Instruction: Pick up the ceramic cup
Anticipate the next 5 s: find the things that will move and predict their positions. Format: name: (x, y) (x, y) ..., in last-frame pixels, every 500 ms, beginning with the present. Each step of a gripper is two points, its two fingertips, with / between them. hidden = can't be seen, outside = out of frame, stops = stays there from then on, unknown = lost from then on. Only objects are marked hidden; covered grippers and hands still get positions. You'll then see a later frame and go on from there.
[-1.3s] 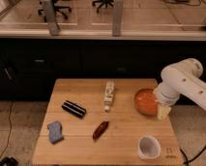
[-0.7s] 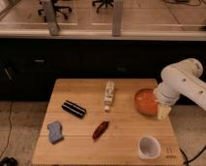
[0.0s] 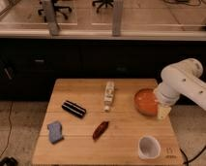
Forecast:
white ceramic cup: (149, 148) (149, 148) (149, 149) (149, 149) (149, 150) (148, 150) stops
robot's right gripper: (158, 119)/(152, 96) (158, 119)/(152, 96) (158, 119)/(152, 96) (158, 119)/(152, 96) (157, 126)/(150, 103) (155, 132)/(147, 108) (152, 137)/(143, 114) (149, 139)/(140, 117) (147, 140)/(138, 118) (146, 140)/(139, 120) (144, 134)/(141, 127)

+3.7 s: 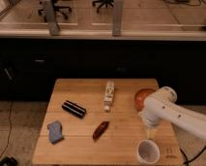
robot's right gripper: (147, 140)/(138, 117) (147, 141)/(139, 118) (145, 138)/(140, 123) (143, 131)/(142, 129) (144, 129)/(143, 128) (143, 129)/(143, 127) (143, 128)/(142, 127) (142, 129)/(142, 127) (142, 129)/(141, 127) stops

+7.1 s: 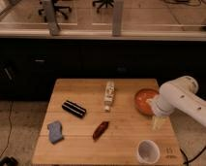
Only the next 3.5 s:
white ceramic cup: (148, 152) (148, 152) (148, 152) (148, 152) (147, 151) (147, 150) (145, 148) (146, 147)
robot's right gripper: (152, 129)/(145, 105) (154, 138)/(146, 113) (152, 145)/(143, 119) (145, 152)/(136, 126) (142, 156)/(133, 131) (139, 149)/(135, 138) (138, 143)/(138, 142) (139, 142)/(139, 140)

